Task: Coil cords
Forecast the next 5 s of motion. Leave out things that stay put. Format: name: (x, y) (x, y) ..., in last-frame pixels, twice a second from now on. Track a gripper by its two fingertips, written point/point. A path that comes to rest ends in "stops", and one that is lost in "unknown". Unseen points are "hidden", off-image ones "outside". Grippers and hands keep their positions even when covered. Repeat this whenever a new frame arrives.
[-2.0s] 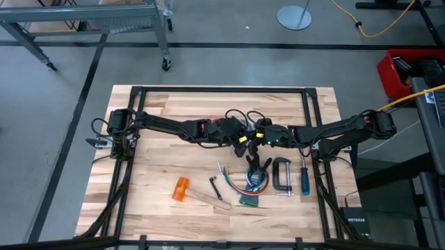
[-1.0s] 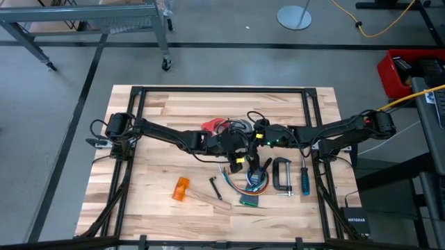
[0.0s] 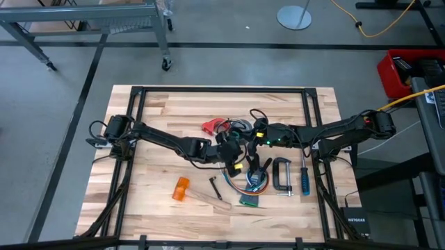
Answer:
robot's left gripper: (242, 152)/(243, 152) (245, 153)/(245, 153) (246, 156)/(247, 157) (238, 158)/(240, 164) (238, 154)/(241, 160) (241, 153)/(243, 159) (242, 156)/(242, 156) (248, 149)/(248, 149) (246, 148)/(246, 148) (240, 150)/(240, 150) (231, 157)/(231, 157)

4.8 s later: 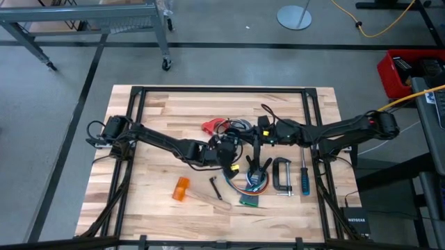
black spool of green wire: (232, 136) (241, 144) (247, 150) (247, 152) (248, 153) (248, 153) (248, 154) (248, 155) (249, 157) (249, 159) (243, 151)
robot's left gripper: (236, 155)/(236, 155) (225, 154)/(225, 154) (228, 150)/(228, 150) (227, 149)/(228, 152) (223, 150)/(223, 151) (213, 152)/(215, 157) (209, 156)/(210, 157) (198, 139)/(198, 139) (168, 136)/(168, 136) (156, 140)/(156, 140) (186, 160)/(186, 160)
robot's right gripper: (236, 134)/(236, 134) (249, 140)/(249, 140) (253, 153)/(253, 153) (253, 153)/(253, 153) (253, 153)/(253, 153) (253, 153)/(253, 153) (254, 153)/(254, 153) (254, 155)/(254, 155) (255, 158)/(255, 158) (254, 158)/(254, 158) (247, 151)/(247, 151)

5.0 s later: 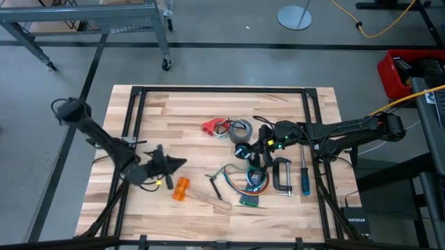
black spool of green wire: (243, 151) (242, 151) (242, 151) (242, 151) (241, 147) (238, 142) (239, 143) (240, 144) (241, 146) (246, 150) (246, 147)
robot's left gripper: (186, 160)/(186, 160) (219, 163)/(219, 163) (231, 162)/(231, 162) (235, 160)/(235, 161) (236, 159)/(237, 166) (246, 159)/(247, 166) (247, 154)/(248, 161) (246, 156)/(247, 160) (241, 162)/(241, 162) (222, 144)/(222, 144) (230, 138)/(230, 138)
robot's right gripper: (247, 151)/(247, 151) (247, 150)/(247, 150) (247, 151)/(247, 150) (247, 150)/(247, 150) (245, 145)/(245, 144) (242, 142)/(242, 141) (242, 141)/(242, 141) (242, 141)/(242, 141) (245, 145)/(245, 145) (254, 156)/(254, 155) (253, 147)/(253, 147)

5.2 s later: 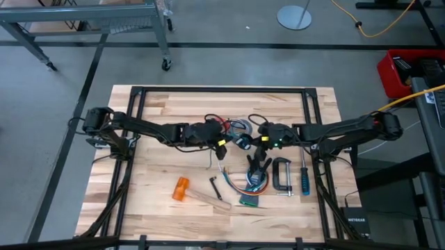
black spool of green wire: (244, 142) (235, 136) (232, 138) (231, 144) (232, 149) (232, 149) (233, 149) (233, 147) (231, 141) stops
robot's left gripper: (233, 139)/(233, 139) (237, 147)/(237, 147) (232, 147)/(232, 147) (226, 149)/(226, 150) (224, 150)/(224, 153) (220, 153)/(220, 156) (220, 153)/(220, 156) (228, 157)/(229, 164) (236, 158)/(237, 165) (239, 156)/(240, 163) (239, 159)/(239, 160)
robot's right gripper: (250, 143)/(250, 143) (239, 136)/(239, 136) (233, 132)/(233, 132) (235, 148)/(235, 148) (236, 151)/(236, 151) (236, 151)/(236, 151) (237, 151)/(237, 150) (235, 147)/(235, 147) (233, 140)/(233, 140) stops

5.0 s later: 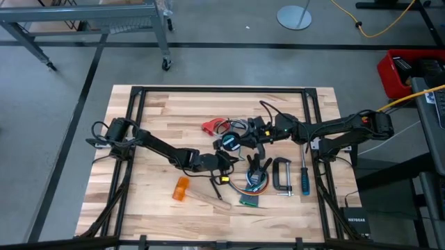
black spool of green wire: (231, 141) (233, 150) (235, 152) (237, 151) (239, 146) (238, 139) (236, 135) (234, 134) (231, 133) (229, 134) (228, 135)
robot's left gripper: (239, 159)/(239, 160) (231, 163)/(231, 163) (215, 157)/(215, 157) (211, 144)/(211, 144) (226, 138)/(226, 138) (236, 141)/(236, 141) (237, 141)/(237, 141) (243, 144)/(243, 144) (240, 146)/(240, 146) (233, 153)/(233, 153) (231, 154)/(232, 157)
robot's right gripper: (233, 142)/(233, 141) (236, 150)/(236, 150) (238, 152)/(238, 152) (242, 152)/(242, 152) (245, 146)/(245, 146) (245, 141)/(245, 141) (241, 136)/(241, 136) (239, 138)/(239, 138) (234, 133)/(234, 133) (233, 136)/(233, 136) (232, 136)/(232, 136)

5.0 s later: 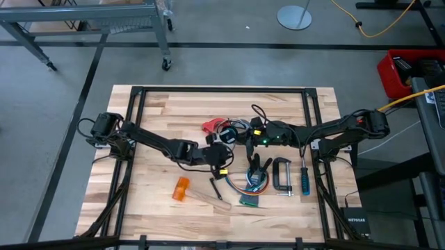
black spool of green wire: (228, 135) (229, 142) (233, 154) (236, 158) (236, 158) (236, 159) (235, 159) (234, 160) (233, 159) (233, 158) (232, 156)
robot's left gripper: (231, 154)/(232, 157) (226, 159)/(226, 159) (221, 160)/(221, 160) (220, 158)/(220, 158) (220, 155)/(221, 157) (205, 153)/(206, 158) (215, 159)/(216, 162) (225, 161)/(225, 166) (229, 164)/(230, 170) (233, 165)/(235, 171) (233, 164)/(235, 169)
robot's right gripper: (232, 136)/(232, 136) (232, 142)/(232, 142) (238, 156)/(238, 156) (240, 158)/(240, 158) (240, 158)/(240, 158) (240, 159)/(240, 159) (240, 159)/(240, 159) (236, 160)/(236, 160) (236, 161)/(236, 160) (234, 157)/(234, 157) (234, 155)/(233, 155)

